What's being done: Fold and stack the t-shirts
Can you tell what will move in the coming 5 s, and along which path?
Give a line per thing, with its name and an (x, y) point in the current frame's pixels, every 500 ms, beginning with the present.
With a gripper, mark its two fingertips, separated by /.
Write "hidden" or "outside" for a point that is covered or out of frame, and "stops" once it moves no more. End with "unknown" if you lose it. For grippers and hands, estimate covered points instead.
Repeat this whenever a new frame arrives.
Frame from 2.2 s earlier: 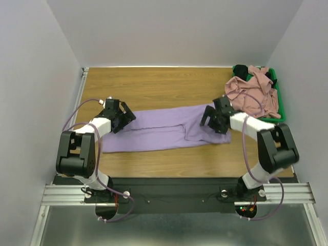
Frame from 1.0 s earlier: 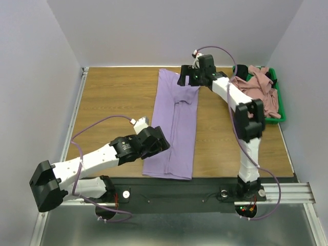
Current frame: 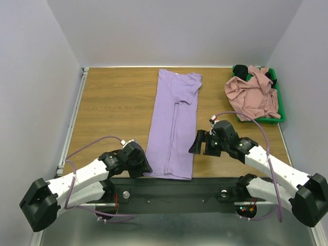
purple t-shirt: (174, 125) (174, 125) (174, 123) (174, 118) (175, 110) (175, 106) (176, 105) (176, 105) (176, 104) (176, 104) (177, 113)
robot's left gripper: (143, 175)/(152, 171) (147, 176)/(151, 174) (148, 172)/(148, 172) (153, 156)/(153, 156) (162, 122)/(162, 122) (163, 108)/(163, 108) (164, 105)/(164, 105) (157, 105)/(171, 100) (145, 132)/(158, 126) (151, 131)/(155, 129) (153, 133)/(153, 133)
robot's right gripper: (188, 152)/(202, 154) (178, 184)/(192, 178) (186, 175)/(186, 175) (186, 163)/(186, 163) (191, 135)/(191, 135) (191, 118)/(191, 118) (191, 114)/(192, 114) (183, 110)/(197, 111) (188, 131)/(203, 133) (188, 137)/(195, 139) (191, 140)/(192, 140)

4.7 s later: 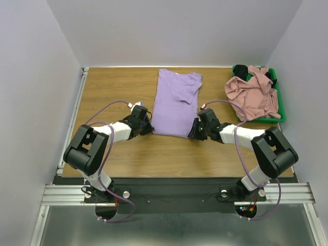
purple t-shirt: (176, 104) (178, 121) (178, 125) (177, 115) (178, 110) (178, 108) (178, 107) (178, 107) (176, 107) (162, 105) (147, 103)
robot's left gripper: (154, 129)/(154, 129) (154, 150)/(154, 150) (156, 148)/(156, 148) (156, 117)/(156, 117) (155, 95)/(155, 95) (159, 87)/(159, 87) (152, 84)/(166, 80) (152, 99)/(166, 97) (158, 97)/(168, 97) (155, 98)/(155, 98) (126, 91)/(127, 91)
robot's right gripper: (188, 136)/(191, 137) (195, 153)/(195, 153) (199, 155)/(199, 155) (200, 122)/(200, 122) (199, 101)/(200, 101) (199, 95)/(199, 95) (193, 89)/(208, 94) (199, 116)/(213, 120) (205, 128)/(219, 132) (207, 130)/(221, 135) (207, 131)/(221, 136)

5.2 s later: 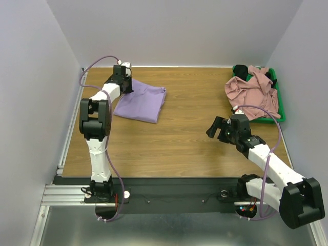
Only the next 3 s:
purple t-shirt: (140, 101) (141, 95) (151, 88) (157, 84) stops
robot's left gripper: (130, 90)/(130, 90) (131, 83)/(131, 83) (141, 78)/(141, 78) (142, 77)/(142, 77) (137, 75)/(145, 64) (123, 74)/(136, 63) (125, 134)/(139, 126)
robot's right gripper: (207, 132)/(221, 136) (208, 132)/(223, 137) (208, 134)/(223, 139) (209, 135)/(223, 140) (208, 133)/(223, 138) (211, 127)/(225, 132) (215, 133)/(228, 140)

